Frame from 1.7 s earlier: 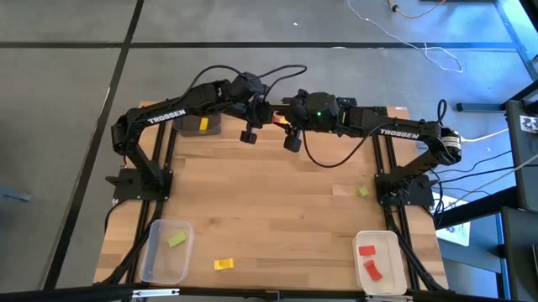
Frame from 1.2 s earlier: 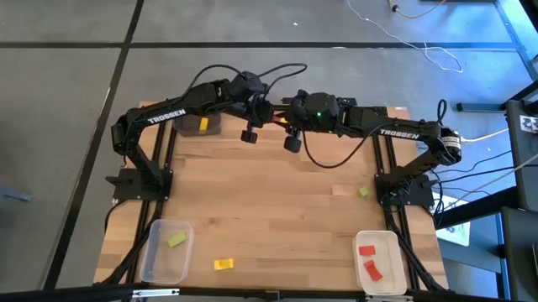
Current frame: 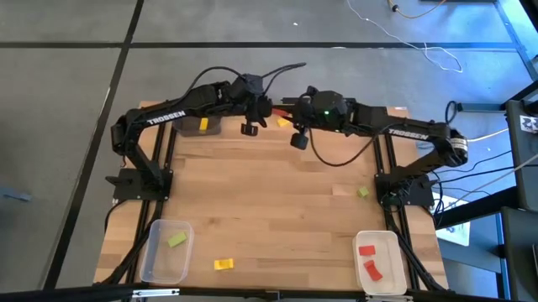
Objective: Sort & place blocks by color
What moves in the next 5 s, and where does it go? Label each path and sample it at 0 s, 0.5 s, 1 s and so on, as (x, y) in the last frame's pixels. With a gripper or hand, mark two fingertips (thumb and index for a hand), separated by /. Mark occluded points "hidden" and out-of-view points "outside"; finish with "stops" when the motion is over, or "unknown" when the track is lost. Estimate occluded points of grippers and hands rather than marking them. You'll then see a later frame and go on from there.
red block: (280, 112) (318, 145) (360, 201) (379, 235) (381, 251) (383, 251) (381, 258) stops
robot's left gripper: (267, 101)/(266, 108) (261, 102)/(260, 110) (257, 101)/(256, 109) (255, 103)/(254, 111) (254, 106)/(253, 114) (253, 105)/(252, 113) (249, 101)/(249, 109) (233, 134)/(231, 140) (221, 175)/(218, 181) (223, 204)/(224, 212) (223, 232)/(223, 241)
robot's right gripper: (283, 116)/(284, 112) (323, 142)/(324, 139) (365, 201)/(366, 198) (380, 234)/(381, 231) (380, 248)/(380, 246) (381, 248)/(383, 244) (384, 253)/(386, 249) (356, 219)/(359, 214) (338, 186)/(341, 179) (332, 183)/(334, 175) (327, 177)/(329, 169)

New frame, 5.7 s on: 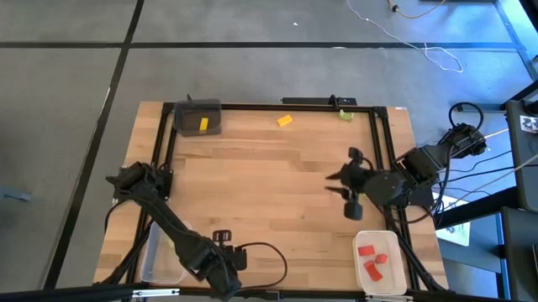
robot's left gripper: (232, 261)/(232, 270) (233, 258)/(234, 266) (233, 263)/(235, 271) (233, 271)/(236, 281) (225, 263)/(227, 278) (224, 255)/(226, 270) (226, 258)/(229, 271) (226, 258)/(229, 271) (224, 261)/(225, 269) (227, 260)/(229, 266) (238, 220)/(241, 225)
robot's right gripper: (325, 187)/(326, 179) (328, 203)/(327, 194) stops

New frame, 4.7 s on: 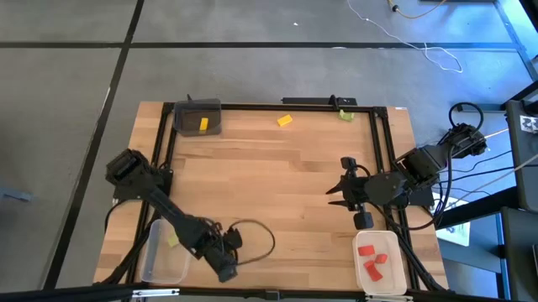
yellow arch block: hidden hidden hidden (202, 117) (207, 121) (211, 124) stops
robot's left gripper: (231, 253)/(233, 259) (234, 193)/(238, 197) (216, 133)/(221, 136) (206, 110)/(211, 112) (212, 117)/(216, 118) (212, 119)/(220, 121) (214, 107)/(221, 110) (214, 106)/(220, 111) (212, 111)/(218, 116) (209, 109)/(216, 114) (208, 108)/(215, 112)
robot's right gripper: (328, 203)/(326, 194) (327, 199)/(325, 190) (320, 167)/(322, 158) (309, 152)/(312, 145) (307, 148)/(311, 141) (307, 148)/(311, 141) (301, 144)/(305, 137) (278, 126)/(280, 119) (282, 124)/(283, 118) (287, 118)/(288, 116) (286, 113)/(286, 109)

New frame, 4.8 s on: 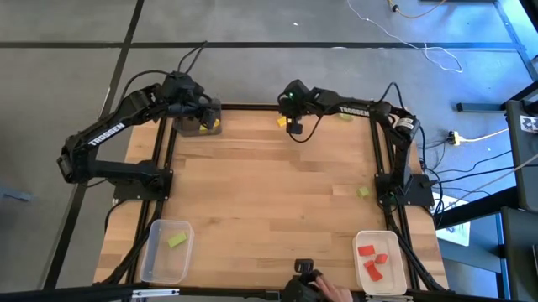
hand on the right: (313, 286)/(318, 277) (308, 284)/(314, 274) (313, 279)/(309, 271) (314, 271)/(310, 263) (309, 283)/(309, 277) (303, 295)/(308, 292) outside outside outside outside outside
robot's right gripper: (287, 111)/(287, 110) (285, 116)/(285, 109) (284, 121)/(283, 115) (286, 123)/(285, 117) (287, 138)/(286, 133) (285, 141)/(283, 135) (285, 151)/(283, 146) (285, 151)/(282, 145) (278, 152)/(274, 147) (273, 150)/(270, 144) (271, 148)/(268, 143)

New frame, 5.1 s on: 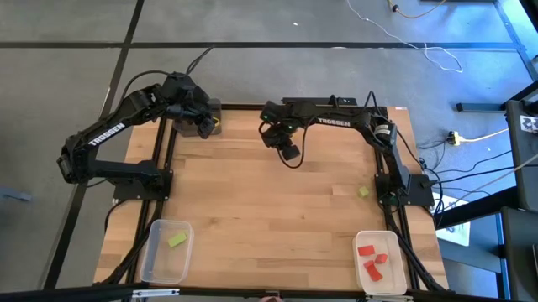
hand on the left: (271, 300)/(282, 298) (276, 300)/(289, 294) (271, 299)/(292, 288) (269, 298)/(293, 282) (269, 297)/(293, 279) (270, 295)/(294, 276) (271, 294)/(295, 273) outside outside outside outside
hand on the right: outside outside outside (298, 300)/(304, 293) (297, 296)/(304, 289) (298, 292)/(303, 286) (298, 289)/(303, 285) (300, 292)/(298, 284) (302, 290)/(297, 280) (301, 286)/(299, 275) (300, 286)/(297, 277)
robot's right gripper: (275, 148)/(272, 142) (280, 147)/(277, 141) (284, 147)/(277, 133) (288, 146)/(281, 132) (284, 141)/(279, 130) (282, 140)/(278, 130) (285, 139)/(281, 128) (285, 144)/(280, 134) stops

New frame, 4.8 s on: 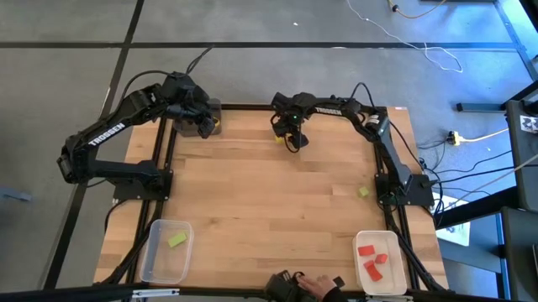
yellow rectangular block: (282, 137) (281, 135) (279, 134) (270, 128) (254, 118) (243, 114) (238, 114) (237, 113) hidden hidden hidden
hand on the right: (300, 285)/(298, 276) (301, 287)/(297, 278) (301, 289)/(297, 280) (294, 293)/(290, 283) (279, 297)/(275, 287) (268, 299)/(266, 291) (261, 300)/(261, 294) (259, 300)/(261, 294) outside outside outside
robot's left gripper: (213, 114)/(218, 121) (213, 114)/(218, 121) (213, 114)/(218, 121) (213, 114)/(218, 121) (216, 107)/(222, 113) (218, 109)/(224, 112) (229, 115)/(235, 118) (229, 112)/(235, 114) (229, 110)/(235, 113) (232, 111)/(238, 114) (230, 114)/(234, 116)
robot's right gripper: (288, 142)/(283, 133) (286, 141)/(284, 136) (286, 141)/(285, 136) (278, 129)/(276, 124) (258, 122)/(256, 116) (251, 114)/(250, 107) (246, 116)/(244, 109) (245, 115)/(244, 108) (243, 116)/(242, 109) (238, 118)/(236, 111) (238, 118)/(236, 111)

